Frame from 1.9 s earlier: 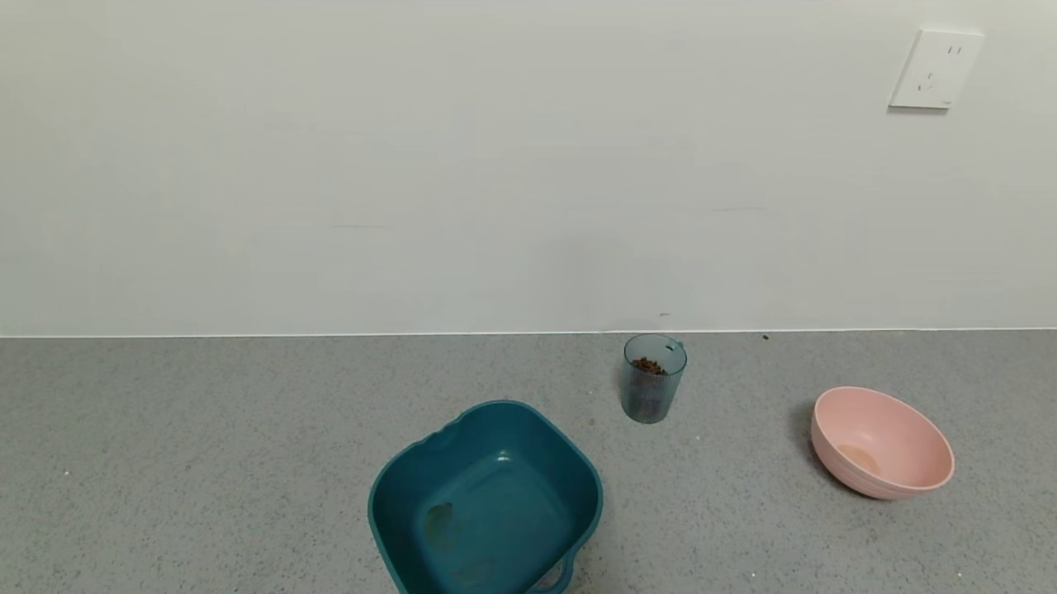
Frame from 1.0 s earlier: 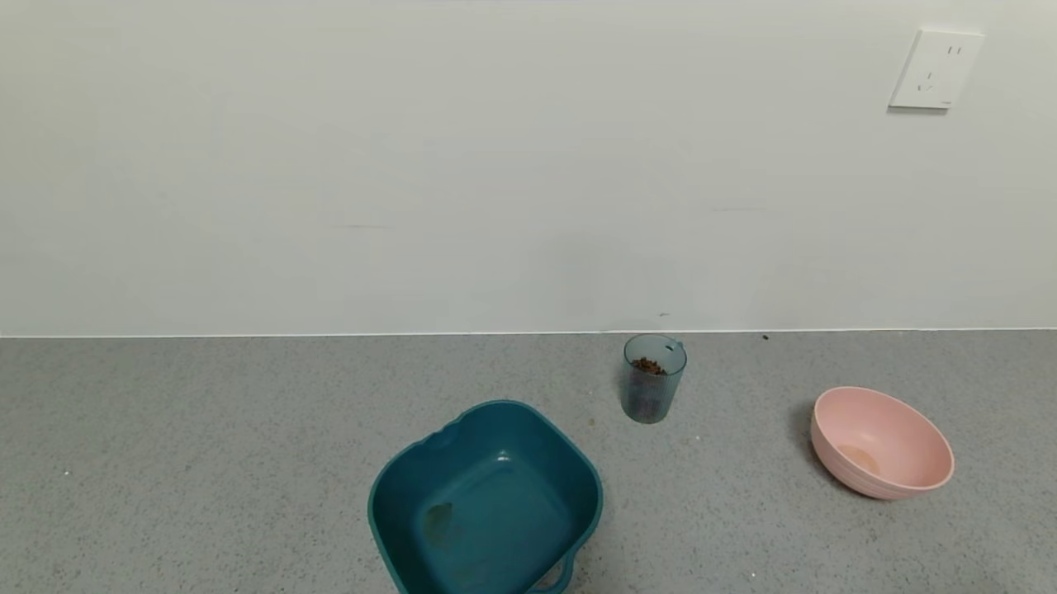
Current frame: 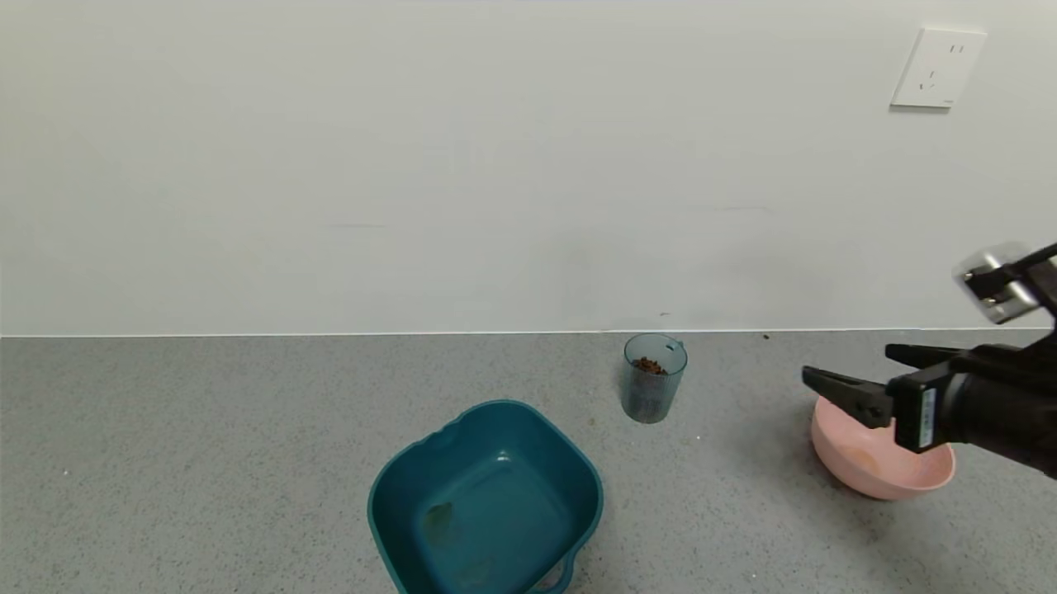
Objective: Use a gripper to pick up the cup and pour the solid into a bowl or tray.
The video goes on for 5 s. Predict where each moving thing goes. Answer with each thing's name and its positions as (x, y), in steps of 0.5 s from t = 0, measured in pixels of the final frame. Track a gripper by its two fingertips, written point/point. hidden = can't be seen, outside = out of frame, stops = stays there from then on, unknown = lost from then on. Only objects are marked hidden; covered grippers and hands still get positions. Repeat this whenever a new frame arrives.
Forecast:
robot's right gripper: (808, 374)/(887, 351) (703, 403)/(771, 379) (655, 414)/(718, 394) (638, 407)/(698, 390) (629, 394)/(689, 380) (624, 386)/(683, 374) (617, 381)/(676, 370) (613, 378)/(672, 368) (613, 375)/(669, 366) stops

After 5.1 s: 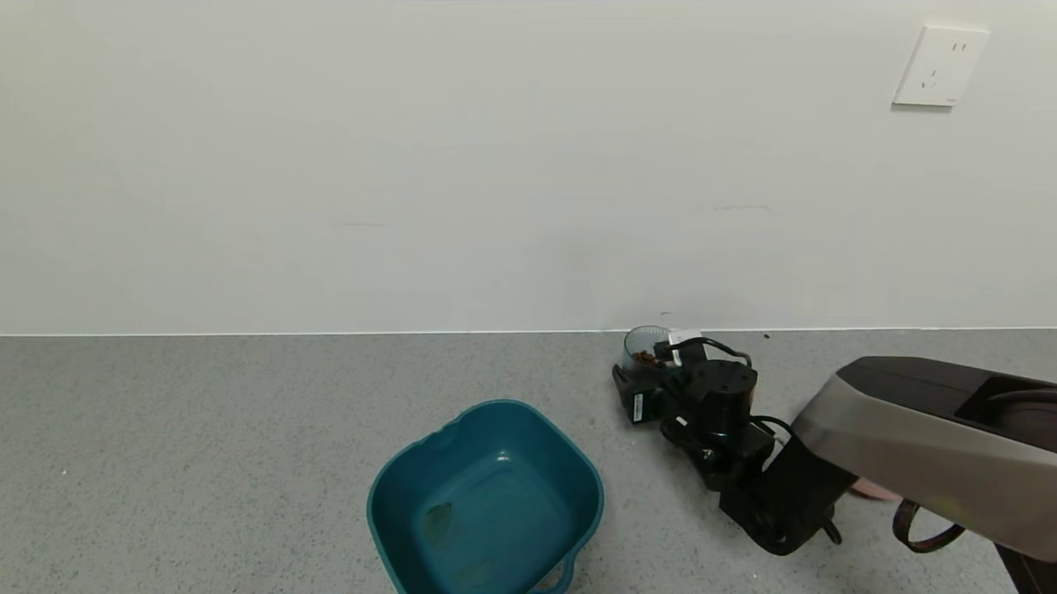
translucent blue cup: (651, 370) (671, 326) (760, 262) (886, 259) (969, 304) (973, 330) (920, 330) (902, 337) (948, 361) (960, 371) (972, 381)
brown coffee beans: (647, 380) (668, 338) (753, 280) (876, 280) (960, 325) (963, 351) (912, 351) (900, 359) (955, 380) (966, 389) (977, 398)
robot's right gripper: (619, 368)/(667, 360) (638, 327)/(691, 319) (714, 263)/(774, 253) (829, 260)/(893, 248) (909, 306)/(975, 291) (914, 335)/(980, 319) (860, 338)/(919, 314) (848, 349)/(907, 318) (909, 379)/(971, 342) (952, 410)/(1013, 368) (963, 417)/(1019, 370)

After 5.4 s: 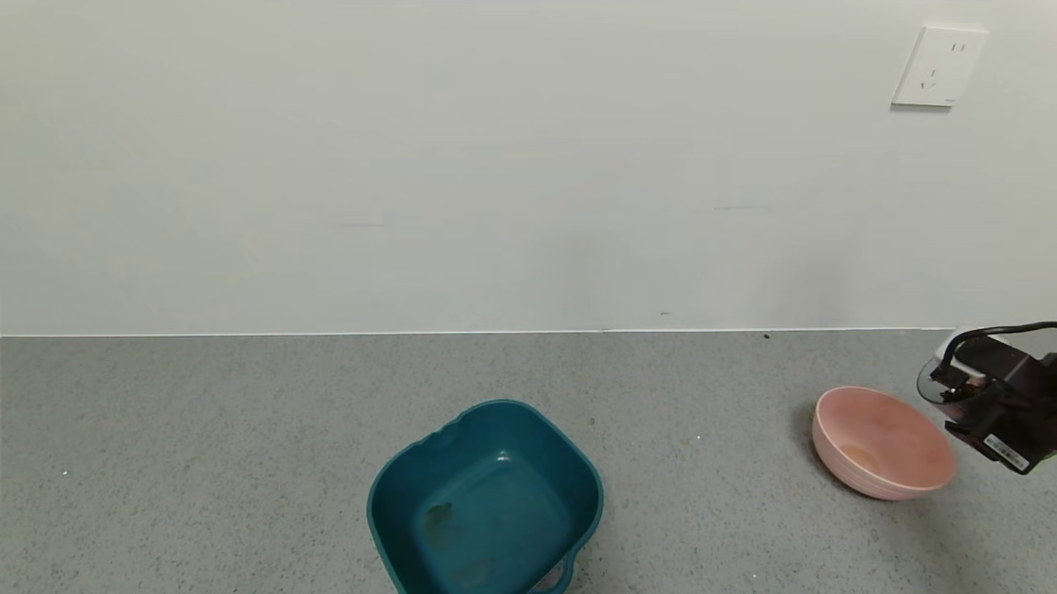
translucent blue cup: (981, 389) (972, 394) (961, 393) (947, 387) (939, 388) (939, 389) (940, 392) (937, 391) (933, 390) stops
brown coffee beans: (986, 406) (977, 409) (964, 408) (949, 404) (939, 404) (938, 406) (936, 410) (926, 412) (914, 416) (896, 426) (879, 437)
robot's right gripper: (957, 424)/(1008, 374) (953, 431)/(997, 379) (948, 434)/(986, 378) (943, 430)/(976, 373) (934, 425)/(960, 367) (942, 425)/(962, 365) (945, 428)/(960, 366) (947, 414)/(954, 351) (949, 413)/(948, 350) (946, 414)/(941, 351) (943, 413)/(936, 351)

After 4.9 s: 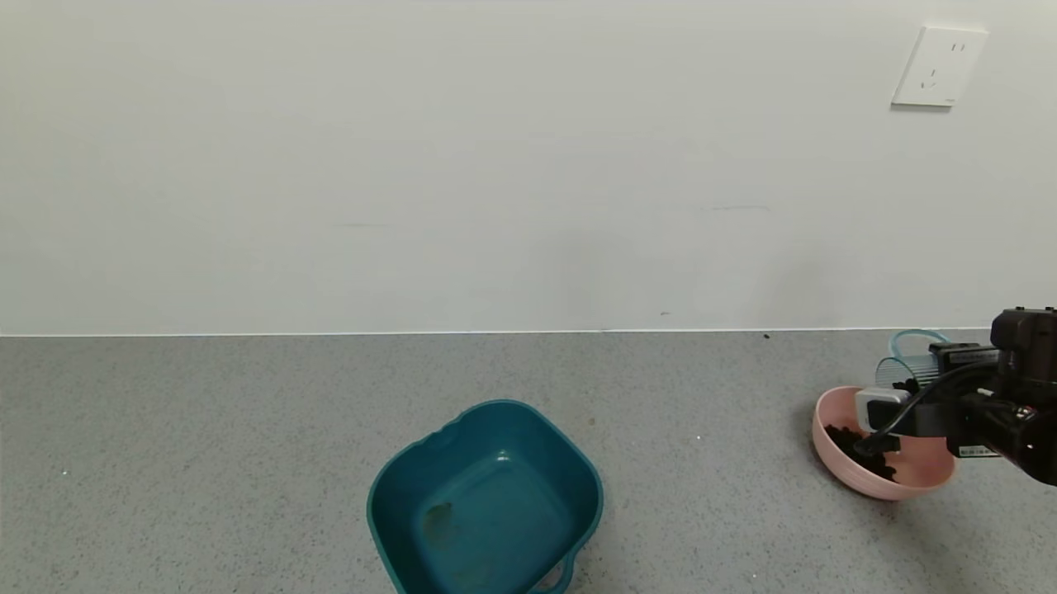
translucent blue cup: (925, 391) (922, 393) (928, 393) (934, 391) (941, 389) (947, 388) (966, 393) (986, 394) (964, 377) (920, 350) (859, 343)
brown coffee beans: (880, 436) (872, 442) (869, 445) (865, 447) (862, 449) (859, 450) (859, 450) (859, 450) (859, 450) (859, 450) hidden
robot's right gripper: (943, 413)/(937, 351) (943, 414)/(934, 353) (949, 413)/(939, 351) (948, 417)/(937, 355) (949, 414)/(941, 353) (958, 414)/(969, 352) (962, 426)/(995, 367) (964, 427)/(1016, 374) (933, 405)/(1003, 367) (875, 366)/(948, 339) (793, 340)/(865, 326)

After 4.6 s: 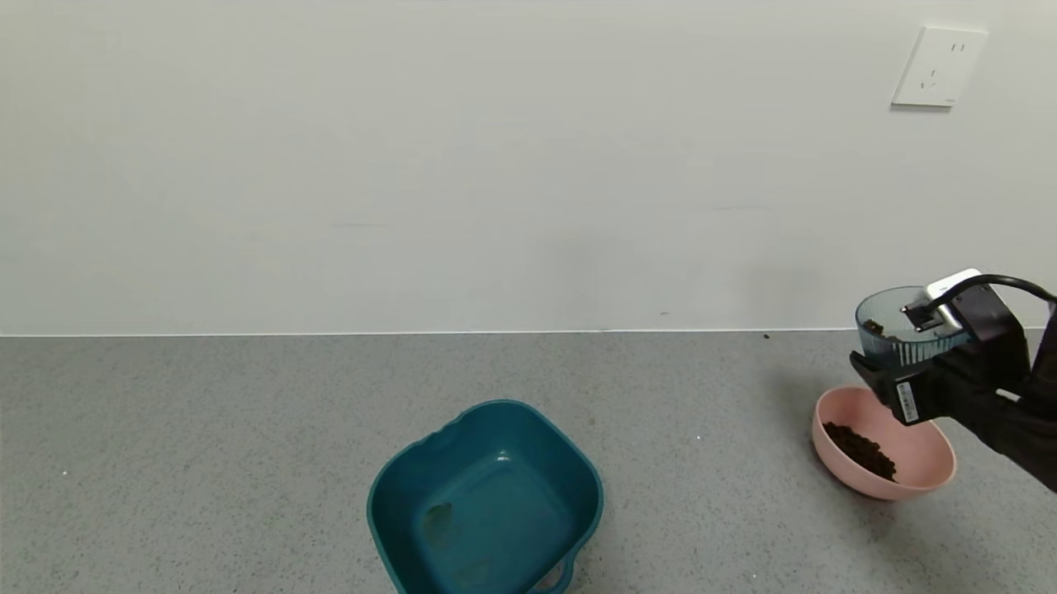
translucent blue cup: (912, 345) (846, 342) (781, 339) (719, 337) (698, 346) (677, 355) (670, 361) (668, 366) stops
robot's right gripper: (861, 357)/(934, 333) (775, 337)/(846, 325) (709, 329)/(771, 322) (678, 337)/(734, 332) (657, 335)/(709, 331) (646, 350)/(694, 346) (641, 361)/(688, 355) (637, 363)/(691, 356) (638, 371)/(694, 358) (665, 379)/(724, 361) (738, 400)/(806, 369)

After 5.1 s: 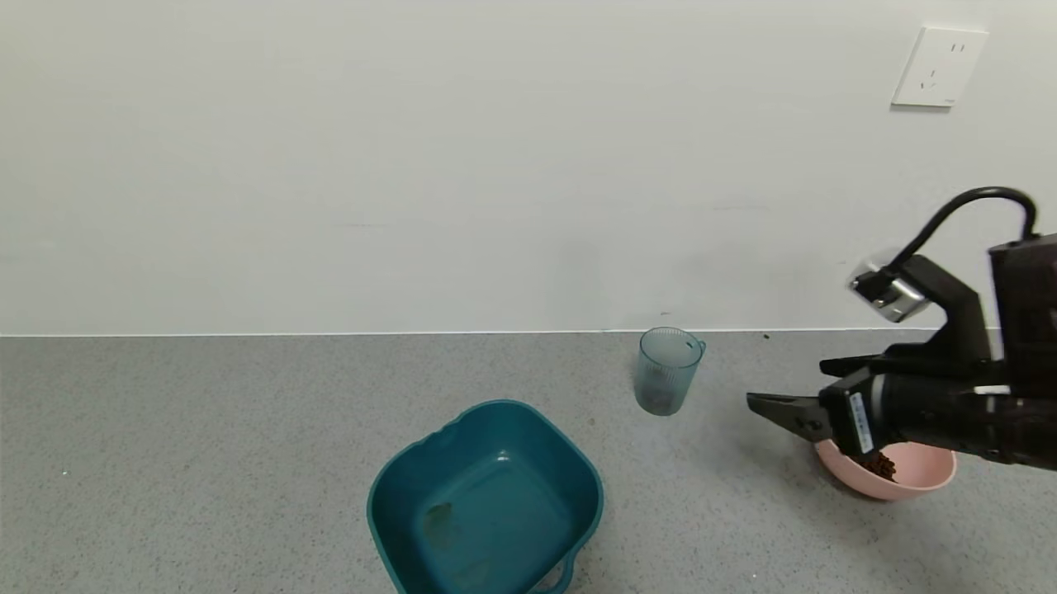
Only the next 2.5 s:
robot's right gripper: (753, 400)/(822, 367) (914, 396)/(1014, 359) outside outside outside outside

